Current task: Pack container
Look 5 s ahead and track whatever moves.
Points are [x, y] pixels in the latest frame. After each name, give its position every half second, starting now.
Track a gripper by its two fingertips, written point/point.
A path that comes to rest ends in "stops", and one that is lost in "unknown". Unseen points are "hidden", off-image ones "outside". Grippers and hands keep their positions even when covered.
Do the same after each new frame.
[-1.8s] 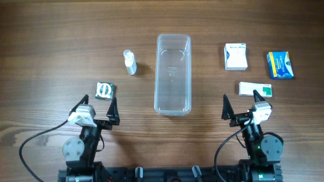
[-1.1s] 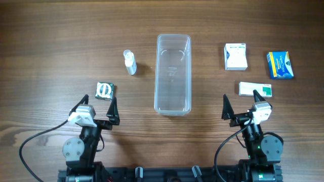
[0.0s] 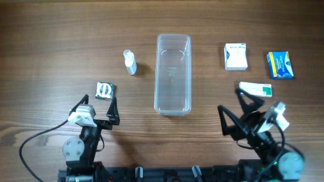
white box with blue markings: [235, 57] [235, 57] [235, 57] [235, 57] [236, 57] [236, 53] [201, 53] [175, 56] [175, 65] [175, 67] [175, 67]
robot's right gripper: [221, 106]/[236, 89] [229, 39]/[256, 40] [228, 58]/[251, 57] [226, 58]/[247, 57] [226, 58]/[246, 58] [227, 58]/[244, 58] [186, 51]/[204, 50] [165, 60]/[182, 61] [164, 58]/[182, 59] [172, 66]/[183, 65] [173, 77]/[175, 77]

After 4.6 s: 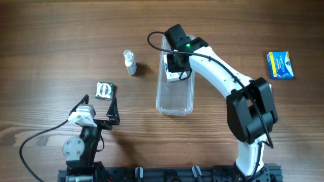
white box with blue markings: [175, 67] [175, 67] [175, 67] [176, 67] [178, 65] [179, 64] stops
robot's right gripper: [174, 67]/[181, 66] [171, 77]/[172, 77] [177, 72]/[177, 72] [168, 73]/[169, 73] [181, 69]/[181, 69] [180, 63]/[180, 63] [170, 67]/[170, 67] [165, 63]/[166, 63] [169, 61]/[169, 61] [175, 58]/[175, 58] [215, 40]/[243, 37]

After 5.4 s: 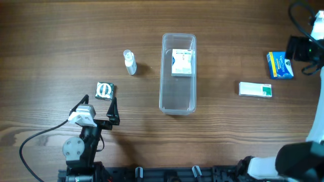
blue and yellow VapoDrops box: [280, 65] [280, 65] [280, 65] [259, 44] [197, 42] [181, 52] [180, 55] [180, 56] [181, 58] stops
robot's right gripper: [290, 47]/[323, 51] [274, 65]/[298, 62] [268, 68]/[288, 67] [266, 60]/[281, 60] [179, 44]/[197, 41] [171, 56]/[188, 56] [168, 60]/[184, 59] [170, 58]/[188, 57] [173, 57]/[193, 56] [245, 57]/[275, 60] [256, 82]/[262, 106]

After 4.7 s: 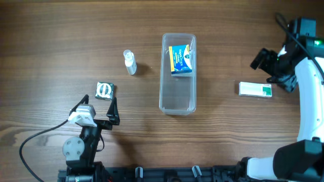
long white and green box: [255, 89] [255, 89] [255, 89] [255, 94] [256, 94] [237, 59] [206, 53] [181, 48] [181, 48] [180, 49] [177, 51]
robot's right gripper: [253, 67]/[278, 81] [260, 80]/[261, 104] [257, 84]/[258, 105] [256, 91]/[256, 105] [258, 92]/[259, 102] [238, 54]/[242, 64] [183, 40]/[196, 43] [178, 36]/[193, 39] [192, 29]/[196, 32] [197, 35]/[197, 36] [193, 42]/[194, 42]

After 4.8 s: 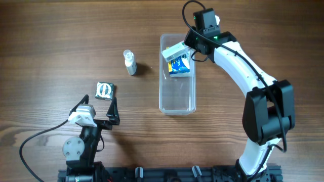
long white and green box: [177, 51] [177, 51] [178, 52] [178, 52] [177, 54] [177, 56] [174, 56] stops
robot's right gripper: [193, 38]/[194, 39] [193, 46]/[194, 46] [201, 42]/[201, 42] [193, 42]/[193, 42] [196, 43]/[196, 43] [193, 50]/[194, 50] [191, 60]/[191, 60] [188, 49]/[189, 49] [186, 54]/[186, 54] [187, 57]/[187, 57] [186, 49]/[186, 49]

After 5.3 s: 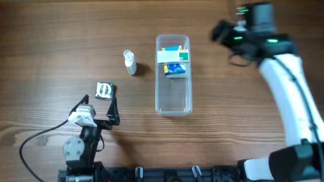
robot's left gripper: [87, 95]/[113, 97] [87, 95]/[113, 97] [90, 96]/[114, 96] [82, 98]/[108, 92] [86, 87]/[110, 79] [90, 86]/[113, 87] [93, 89]/[115, 92] [93, 86]/[115, 90] [93, 87]/[115, 90] [92, 87]/[114, 91] [96, 88]/[110, 90]
robot's right gripper: [209, 33]/[231, 45] [279, 45]/[292, 68] stops

